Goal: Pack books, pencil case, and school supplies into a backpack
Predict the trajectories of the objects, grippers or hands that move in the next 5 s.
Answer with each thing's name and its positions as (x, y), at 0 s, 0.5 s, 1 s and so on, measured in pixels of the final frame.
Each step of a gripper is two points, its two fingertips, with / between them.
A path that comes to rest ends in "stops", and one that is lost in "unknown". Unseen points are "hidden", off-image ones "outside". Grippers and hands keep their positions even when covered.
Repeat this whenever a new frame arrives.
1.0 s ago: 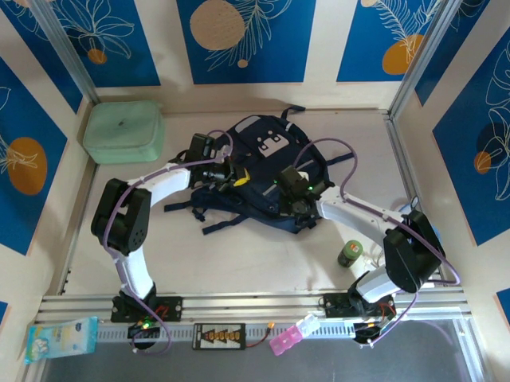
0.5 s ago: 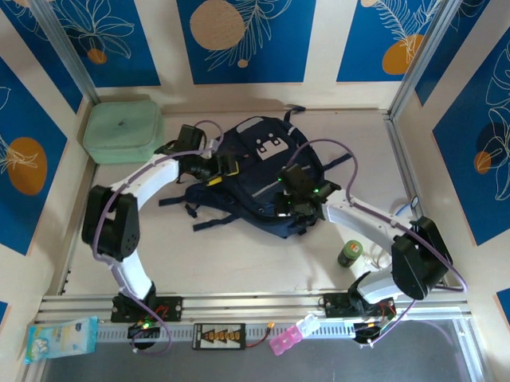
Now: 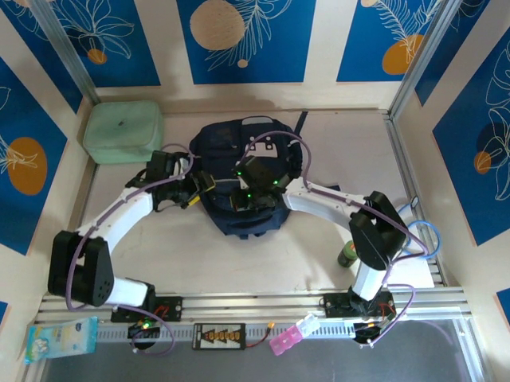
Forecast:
navy backpack: (246, 174) (245, 174) (245, 174) (246, 174) (251, 176) (257, 179) (254, 174) (254, 174) (256, 175) (260, 173) (265, 170)
left gripper: (199, 198)/(215, 186) (205, 195)/(215, 184) (211, 192)/(214, 184) (212, 191)/(214, 189) (214, 190)/(216, 188) (206, 181)/(218, 171) (206, 189)/(218, 175) (217, 188)/(222, 184) (221, 186)/(223, 184) (215, 181)/(224, 176) (207, 176)/(226, 166)
right gripper: (233, 206)/(233, 204) (230, 206)/(230, 204) (230, 207)/(230, 204) (239, 209)/(239, 206) (264, 205)/(264, 203) (249, 216)/(249, 213) (234, 208)/(234, 206) (235, 208)/(235, 206) (260, 208)/(260, 206) (278, 198)/(279, 188) (295, 184)/(296, 165)

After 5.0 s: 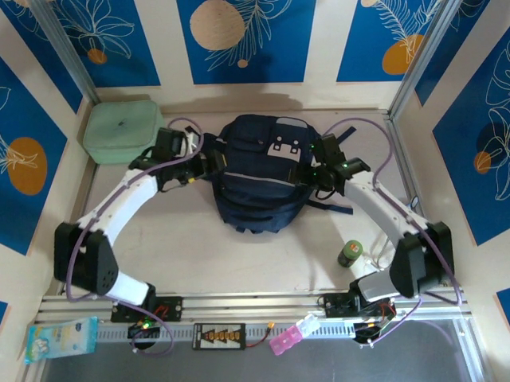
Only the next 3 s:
left gripper: (207, 176)/(226, 166) (163, 182)/(191, 182) (130, 187)/(165, 193) (136, 188)/(177, 186) (138, 186)/(180, 185) (140, 183)/(182, 183) (141, 181)/(183, 182)
right gripper: (295, 184)/(296, 165) (319, 187)/(340, 185) (336, 187)/(373, 198) (326, 179)/(366, 185) (327, 177)/(367, 184) stops

